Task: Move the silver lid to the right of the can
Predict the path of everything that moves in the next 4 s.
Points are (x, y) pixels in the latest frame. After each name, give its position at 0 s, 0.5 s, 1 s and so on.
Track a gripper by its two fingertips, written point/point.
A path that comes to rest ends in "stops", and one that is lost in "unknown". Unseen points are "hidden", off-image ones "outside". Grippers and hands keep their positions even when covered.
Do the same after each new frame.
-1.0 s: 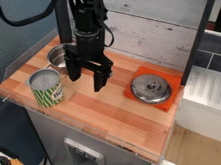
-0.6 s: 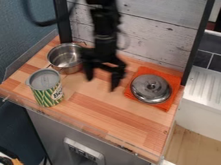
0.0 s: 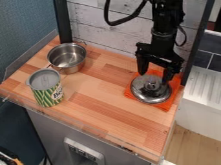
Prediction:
silver lid: (151, 89) (151, 89) (150, 90) (148, 91) (139, 90) (128, 79) (110, 84) (91, 94) (79, 100)
orange cloth: (153, 89) (153, 89) (152, 89) (151, 89) (146, 93) (143, 94) stops
black robot gripper: (142, 74)/(165, 83) (139, 75)/(161, 85) (142, 84)/(159, 91) (145, 85)/(154, 89) (136, 83)/(144, 87) (124, 71)/(133, 75) (106, 77)/(115, 81) (87, 87)/(95, 91) (76, 94)/(84, 97)

